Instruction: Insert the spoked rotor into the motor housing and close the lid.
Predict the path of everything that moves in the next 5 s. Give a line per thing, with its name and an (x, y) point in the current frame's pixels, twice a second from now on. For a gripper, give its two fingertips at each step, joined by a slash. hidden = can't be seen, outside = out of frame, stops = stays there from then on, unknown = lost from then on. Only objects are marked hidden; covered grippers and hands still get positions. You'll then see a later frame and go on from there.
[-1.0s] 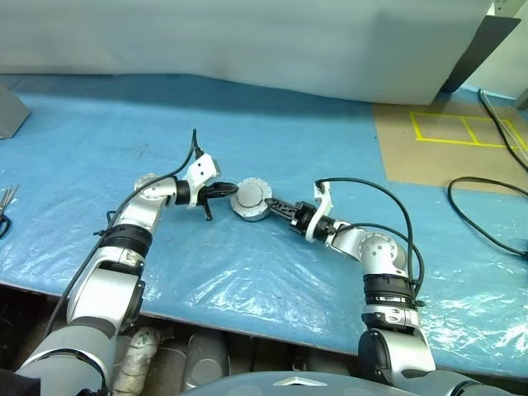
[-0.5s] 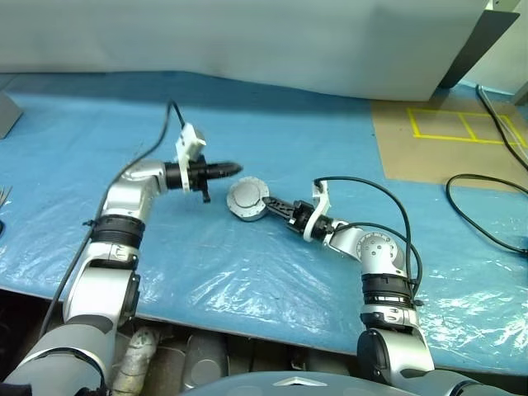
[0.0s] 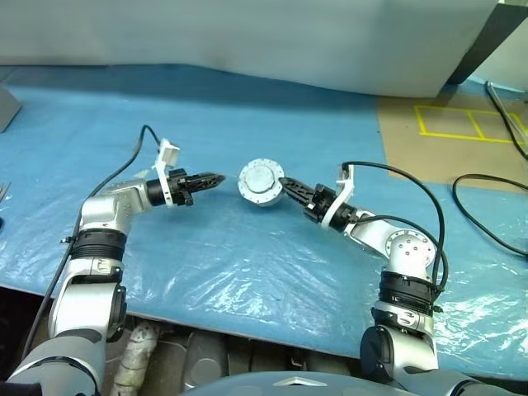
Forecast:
round silver motor housing with lid: (262, 182) (260, 174) (257, 170) (256, 166) (248, 166) (217, 164) (187, 162) (174, 163) (166, 164) (160, 166) (160, 166)
left gripper: (225, 177)/(219, 182) (239, 168)/(233, 176) (258, 162)/(252, 173) (267, 153)/(260, 167) (254, 153)/(249, 164) (222, 151)/(217, 162) (189, 150)/(186, 160) (156, 145)/(155, 155) (114, 138)/(115, 146) (239, 154)/(253, 174) (262, 153)/(277, 177)
right gripper: (279, 179)/(281, 186) (277, 172)/(280, 179) (276, 167)/(279, 175) (275, 163)/(278, 171) (273, 162)/(276, 170) (278, 161)/(280, 168) (282, 160)/(285, 167) (280, 163)/(283, 169) (280, 165)/(282, 171) (332, 172)/(309, 177) (332, 169)/(309, 177)

